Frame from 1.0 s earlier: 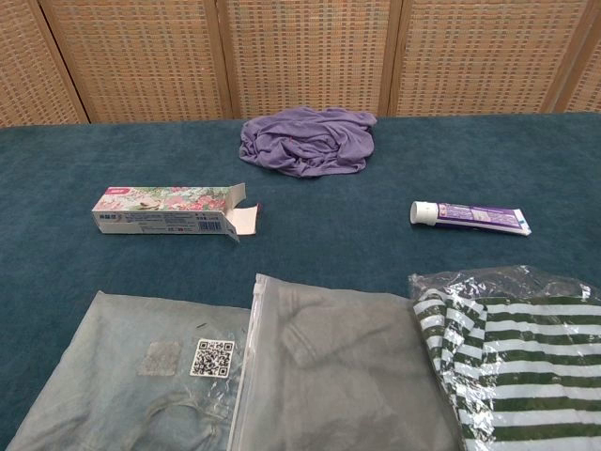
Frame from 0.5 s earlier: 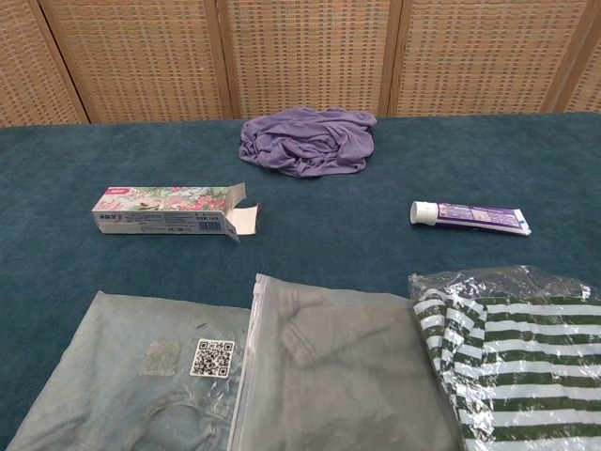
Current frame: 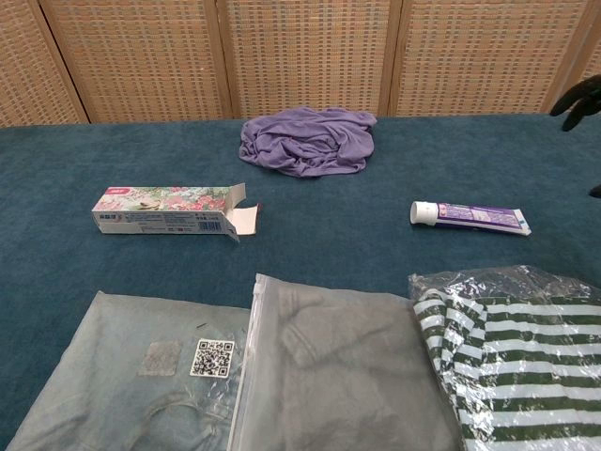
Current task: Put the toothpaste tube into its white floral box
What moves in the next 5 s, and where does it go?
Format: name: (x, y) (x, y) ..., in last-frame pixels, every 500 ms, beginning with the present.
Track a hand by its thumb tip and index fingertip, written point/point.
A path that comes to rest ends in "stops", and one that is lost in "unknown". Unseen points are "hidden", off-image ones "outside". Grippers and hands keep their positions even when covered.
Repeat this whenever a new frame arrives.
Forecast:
purple toothpaste tube with white cap: (470, 217) (470, 217) (470, 217) (473, 217) (490, 198) (541, 163) (574, 153) (592, 141) (597, 111) (595, 38) hidden
white floral toothpaste box: (171, 210) (171, 210) (171, 210) (171, 210) (171, 210) (171, 210) (171, 210) (174, 204) (192, 179) (198, 123) (187, 94)
left robot hand: outside outside outside outside outside (21, 167)/(51, 87) (114, 218)/(164, 143) (150, 232)/(194, 168) (180, 205)/(200, 152) (182, 161)/(201, 89) (169, 140)/(190, 53)
right robot hand: (589, 194)/(550, 114) (500, 211)/(480, 166) (468, 229)/(458, 196) (470, 230)/(466, 204) (485, 208)/(480, 182) (541, 176)/(532, 146) (576, 168)/(567, 136) (599, 163)/(590, 128) outside outside outside

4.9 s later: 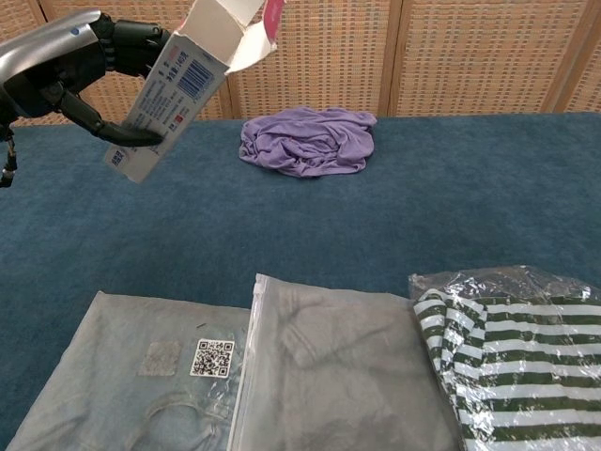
white floral toothpaste box: (180, 93) (216, 96) (255, 83) (281, 82) (289, 77) (298, 75) (310, 74) (327, 74) (284, 92) (213, 183) (211, 215)
left robot hand: (161, 140)/(183, 52) (198, 140)/(219, 60) (236, 123)/(254, 47) (261, 123)/(279, 47) (270, 117)/(286, 41) (284, 115)/(298, 40) (294, 113)/(310, 39) (314, 112)/(326, 39) (268, 127)/(284, 59) (199, 209)/(226, 156) (181, 188)/(214, 124)

